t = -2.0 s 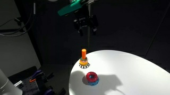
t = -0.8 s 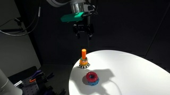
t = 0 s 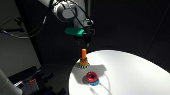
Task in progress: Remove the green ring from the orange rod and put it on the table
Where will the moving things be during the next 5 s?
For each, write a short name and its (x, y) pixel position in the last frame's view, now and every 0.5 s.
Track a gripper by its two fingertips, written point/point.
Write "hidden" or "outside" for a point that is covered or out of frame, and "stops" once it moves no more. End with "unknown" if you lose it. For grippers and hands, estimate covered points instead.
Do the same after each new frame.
gripper: (87, 47)/(79, 45) (86, 50)/(78, 47) (85, 50)/(77, 48) (86, 54)/(79, 52) (86, 56)/(79, 53) (87, 57)/(80, 54) (87, 56)/(81, 53) (86, 55)/(79, 52) (85, 58)/(78, 55) (85, 60)/(78, 57) (86, 60)/(80, 57)

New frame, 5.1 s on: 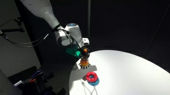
green ring: (85, 59) (85, 59) (86, 59) (86, 58) (86, 58) (87, 54) (88, 50) (90, 48) (92, 48) (92, 55) (91, 66)
orange rod stacking toy with striped base: (85, 61) (85, 61) (86, 61) (86, 60) (86, 60) (87, 60) (88, 60) (90, 60) (90, 60) (90, 60) hidden
gripper: (87, 60)/(80, 57) (88, 60)/(81, 57) (88, 61)/(81, 58) (88, 61)/(82, 58) (87, 60)/(82, 57) (89, 58)/(83, 55) (91, 53)/(85, 51) (93, 49)/(87, 47) (96, 50)/(90, 48) (98, 58)/(92, 55) (96, 69)/(90, 65)

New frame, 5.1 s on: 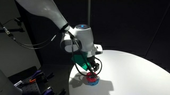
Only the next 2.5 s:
green ring: (91, 69) (91, 73) stops
gripper: (95, 71)/(89, 67) (93, 76)/(88, 71) (94, 76)/(87, 70) (92, 71)/(84, 65) (89, 62)/(81, 56) (89, 52)/(81, 48)

